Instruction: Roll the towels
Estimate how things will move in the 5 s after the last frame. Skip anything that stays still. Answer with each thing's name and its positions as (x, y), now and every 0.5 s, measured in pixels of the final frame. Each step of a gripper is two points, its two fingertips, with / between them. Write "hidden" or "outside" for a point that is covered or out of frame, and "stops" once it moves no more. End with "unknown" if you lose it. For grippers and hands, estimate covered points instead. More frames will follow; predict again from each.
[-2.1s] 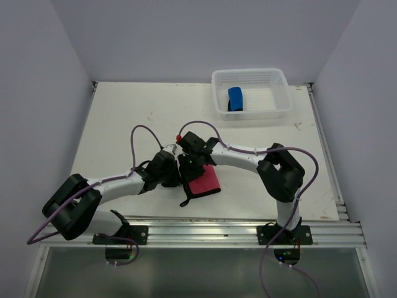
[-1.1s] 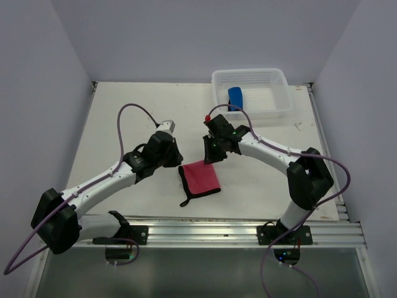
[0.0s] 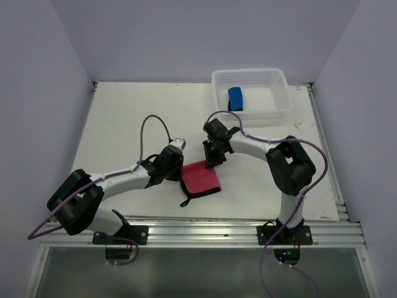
red towel with black trim: (200, 179) (198, 178) (198, 178) (198, 178) (198, 178) (192, 173) stops
robot's left gripper: (181, 174)/(181, 174) (179, 175)/(179, 175) (179, 175)/(179, 175) (179, 175)/(179, 175) (179, 173)/(180, 173) (186, 151)/(192, 152) (170, 162)/(178, 164) (183, 146)/(192, 147) (186, 148)/(195, 149) (191, 148)/(200, 149) (205, 156)/(213, 158)
robot's right gripper: (207, 167)/(210, 167) (210, 164)/(213, 164) (213, 185)/(216, 185) (214, 186)/(216, 186) (212, 183)/(216, 183) (215, 179)/(221, 179) (214, 181)/(219, 181) (211, 187)/(216, 188) (205, 182)/(211, 185) (205, 185)/(206, 186) (205, 185)/(205, 185)

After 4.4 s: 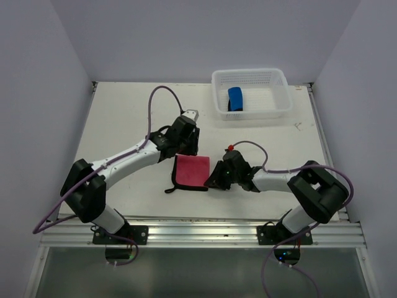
red towel with black trim: (191, 173) (190, 173) (190, 173) (190, 173) (190, 173) (193, 173) (196, 173) (201, 176) (205, 176) (208, 176) (204, 176)
robot's left gripper: (189, 148)/(197, 150) (202, 154)/(210, 155) (208, 160)/(216, 161) (206, 159)/(215, 160) (205, 160)/(213, 162) (206, 159)/(209, 160) (207, 159)/(208, 159) (212, 159)/(212, 159) (219, 158)/(219, 158) (220, 159)/(220, 159) (215, 162)/(215, 162)
robot's right gripper: (205, 184)/(207, 186) (206, 185)/(206, 185) (206, 185)/(206, 185) (206, 185)/(206, 185) (206, 185)/(206, 185) (208, 184)/(208, 184) (211, 184)/(211, 184) (220, 182)/(220, 182) (227, 183)/(227, 183) (225, 184)/(225, 184) (219, 188)/(219, 188)

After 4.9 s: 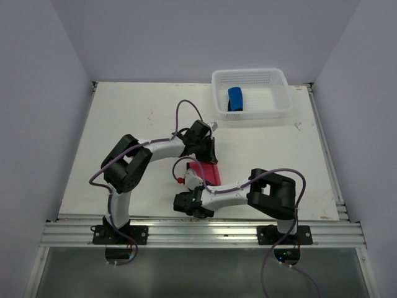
red towel with black trim: (204, 176) (203, 176) (203, 172) (202, 170) (202, 170) (202, 170) (201, 170) (200, 170) (198, 169) stops
robot's left gripper: (215, 161)/(216, 161) (215, 162)/(216, 162) (214, 159)/(215, 159) (210, 153)/(210, 153) (209, 153)/(209, 153) stops
robot's right gripper: (220, 187)/(220, 187) (218, 188)/(218, 188) (216, 191)/(218, 188) (215, 192)/(220, 189) (222, 179)/(228, 180) (223, 175)/(228, 178) (220, 173)/(225, 177) (218, 174)/(223, 177) (215, 173)/(220, 176) (212, 172)/(217, 176) (209, 176)/(214, 179)

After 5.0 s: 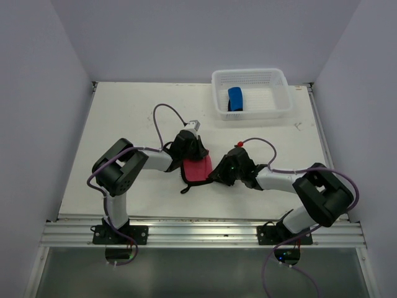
red towel with black trim: (197, 169) (195, 169) (192, 172) (190, 175) (190, 175) (190, 175) (190, 176) (190, 176) stops
robot's left gripper: (206, 153)/(206, 153) (205, 153)/(205, 153) (199, 154)/(199, 154) (195, 155)/(195, 155) (192, 144)/(199, 144) (198, 139)/(207, 138) (203, 156)/(212, 156) (196, 162)/(204, 163) (191, 164)/(199, 165) stops
robot's right gripper: (209, 176)/(214, 179) (209, 177)/(211, 178) (208, 178)/(210, 178) (208, 178)/(210, 179) (208, 181)/(209, 181) (208, 181)/(209, 181) (208, 181)/(209, 182) (208, 181)/(209, 182) (207, 181)/(209, 182) (206, 183)/(207, 183) (205, 184)/(206, 184)

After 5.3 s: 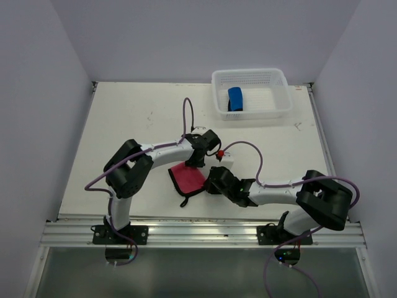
red towel with black trim: (187, 178) (189, 178) (192, 178) (196, 178) (196, 178) (196, 179) (195, 179) (192, 175) (190, 172) stops
robot's left gripper: (191, 164)/(195, 165) (194, 164)/(194, 164) (204, 163)/(204, 163) (206, 163)/(207, 163) (206, 166)/(206, 166) (204, 167)/(204, 167) (201, 167)/(202, 167) (197, 163)/(198, 163) (193, 158)/(193, 158) stops
robot's right gripper: (205, 184)/(206, 184) (206, 183)/(207, 183) (209, 184)/(210, 184) (207, 188)/(208, 188) (204, 193)/(205, 192) (203, 194)/(204, 193) (203, 195)/(203, 195) (199, 202)/(200, 201) (199, 209)/(200, 206) (204, 175)/(207, 175) (204, 173)/(212, 174)

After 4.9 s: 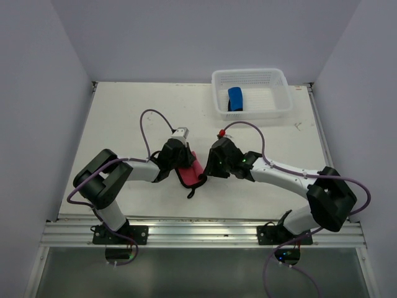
robot's left gripper: (193, 158)/(194, 158) (194, 158)/(194, 158) (194, 158)/(194, 158) (194, 158)/(194, 158) (195, 159)/(196, 159) (199, 163)/(200, 163) stops
robot's right gripper: (204, 173)/(211, 174) (200, 172)/(210, 174) (203, 178)/(210, 178) (201, 180)/(204, 179) (203, 183)/(203, 183) (201, 194)/(201, 194) (195, 198)/(195, 198) (196, 200)/(197, 200) (201, 188)/(205, 185) (206, 186)/(212, 187) (198, 183)/(205, 186)

